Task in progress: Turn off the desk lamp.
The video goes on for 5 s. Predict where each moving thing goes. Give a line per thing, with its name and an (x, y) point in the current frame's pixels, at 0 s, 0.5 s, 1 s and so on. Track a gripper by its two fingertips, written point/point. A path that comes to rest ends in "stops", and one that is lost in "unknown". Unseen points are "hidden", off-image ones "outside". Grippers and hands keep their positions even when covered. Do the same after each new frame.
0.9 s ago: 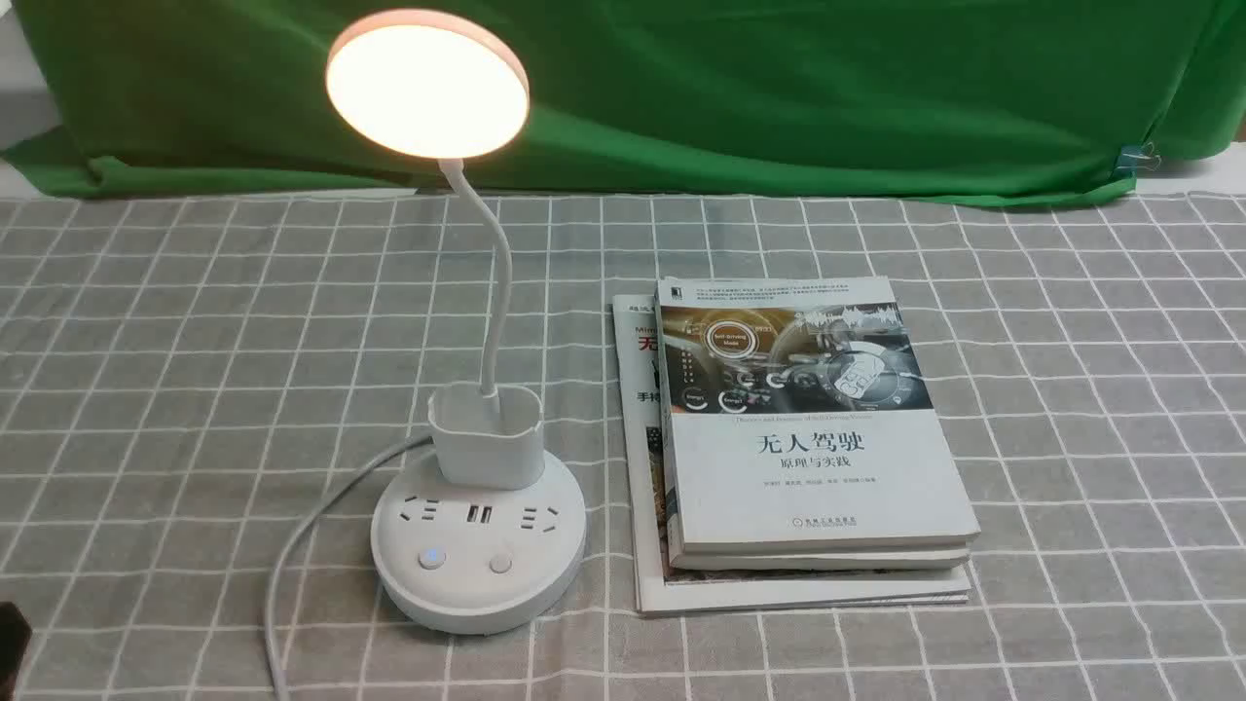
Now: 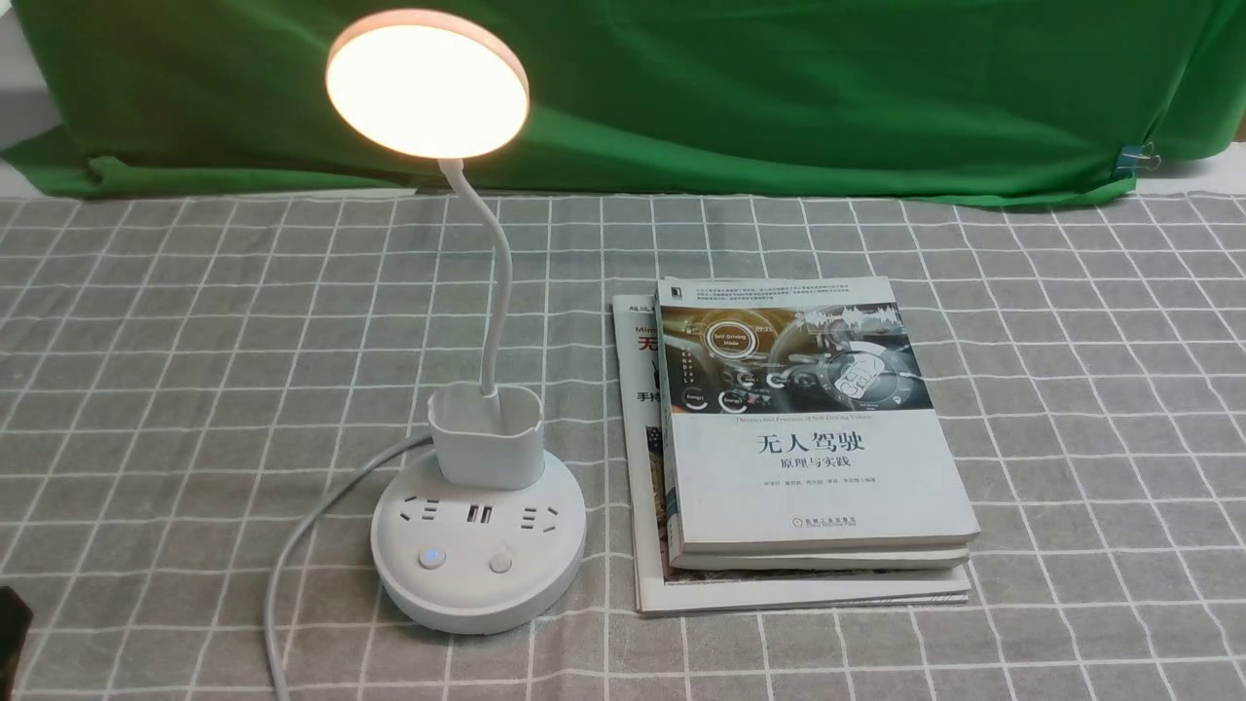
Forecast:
robot's left gripper: outside outside (112, 519)/(112, 519) (366, 593)/(366, 593) (523, 567)/(523, 567) (516, 572)/(516, 572) (508, 566)/(509, 566) (501, 557)/(501, 557) (503, 571)/(503, 571) (510, 546)/(510, 546) (516, 568)/(516, 569)

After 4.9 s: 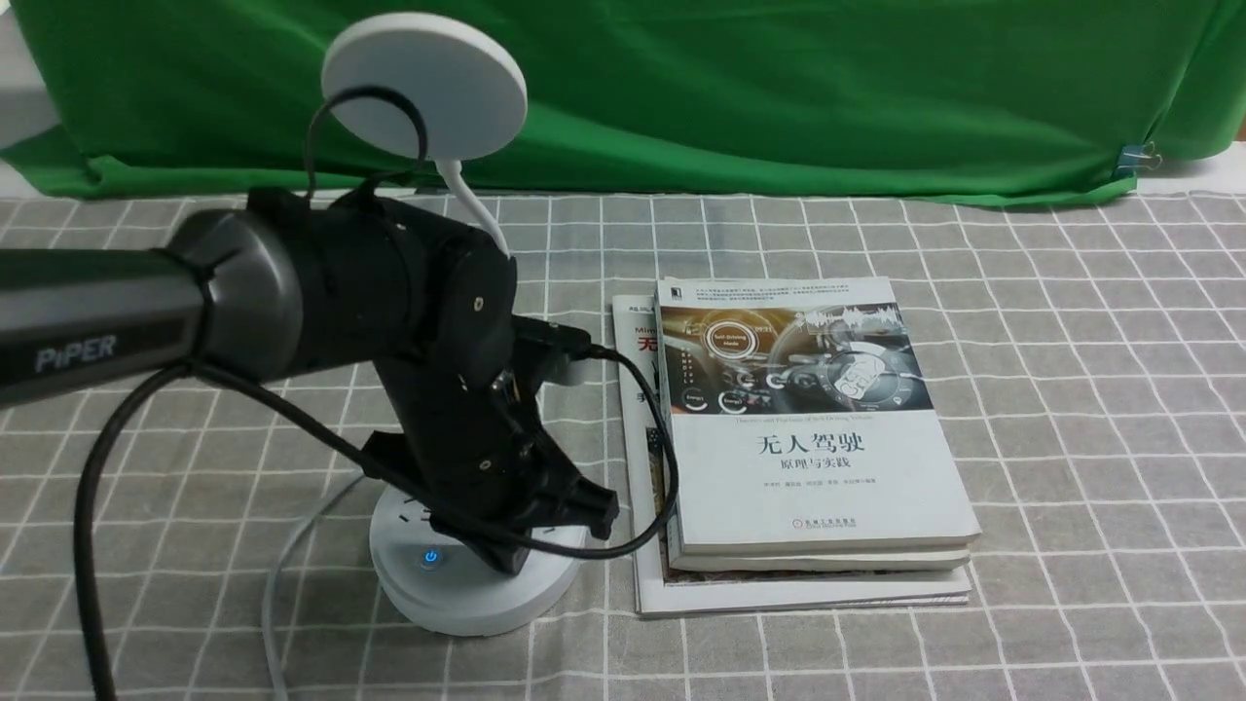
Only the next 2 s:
robot's left gripper: (515, 569)/(515, 569) (478, 539)/(479, 539) (382, 538)/(382, 539) (358, 533)/(358, 534) outside

